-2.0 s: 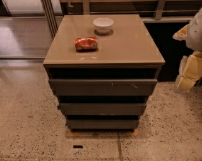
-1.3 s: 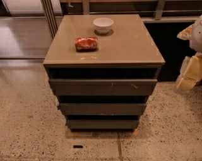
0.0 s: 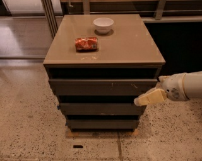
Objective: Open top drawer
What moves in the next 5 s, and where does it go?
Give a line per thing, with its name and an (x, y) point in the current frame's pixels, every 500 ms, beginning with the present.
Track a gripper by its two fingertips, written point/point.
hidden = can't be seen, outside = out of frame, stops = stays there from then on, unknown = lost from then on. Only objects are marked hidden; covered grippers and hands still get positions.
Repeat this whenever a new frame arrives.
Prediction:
yellow two-finger gripper: (135, 101)/(159, 78) (131, 91)/(147, 76) (133, 86)/(140, 80) (136, 83)/(137, 82) (134, 83)/(135, 81) (128, 82)/(129, 80) (126, 82)/(127, 80) (124, 81)/(126, 79) stops

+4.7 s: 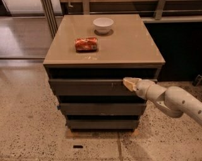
yellow two-finger gripper: (123, 80)/(125, 78) (123, 80)/(125, 78) (124, 78)/(125, 77) (124, 76)/(126, 74) (125, 73)/(127, 71) (124, 71)/(125, 69) (123, 71)/(125, 69) (123, 72)/(124, 70) (122, 74)/(124, 72) (123, 75)/(125, 74) (125, 76)/(126, 75)

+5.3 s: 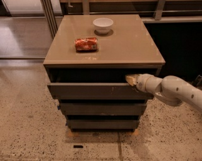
gray drawer: (103, 86) (103, 88) (103, 90) (103, 92) (103, 92) (103, 92) (103, 92) (103, 95) (103, 99) (103, 101) (103, 102)
yellow two-finger gripper: (126, 77)/(127, 75) (127, 79)/(128, 78) (128, 82)/(129, 80) (129, 84)/(130, 83) (126, 84)/(128, 83) (124, 84)/(125, 82) (121, 87)/(122, 85) (121, 91)/(122, 89) (120, 95)/(121, 93) (119, 100)/(120, 98) (119, 104)/(120, 102)

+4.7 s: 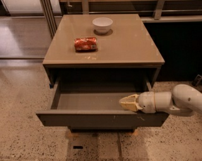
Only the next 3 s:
yellow two-finger gripper: (119, 103)/(120, 101) (119, 104)/(119, 102) (119, 105)/(119, 103) (119, 105)/(120, 103) (119, 104)/(120, 103) (119, 109)/(122, 98) (119, 116)/(128, 89)

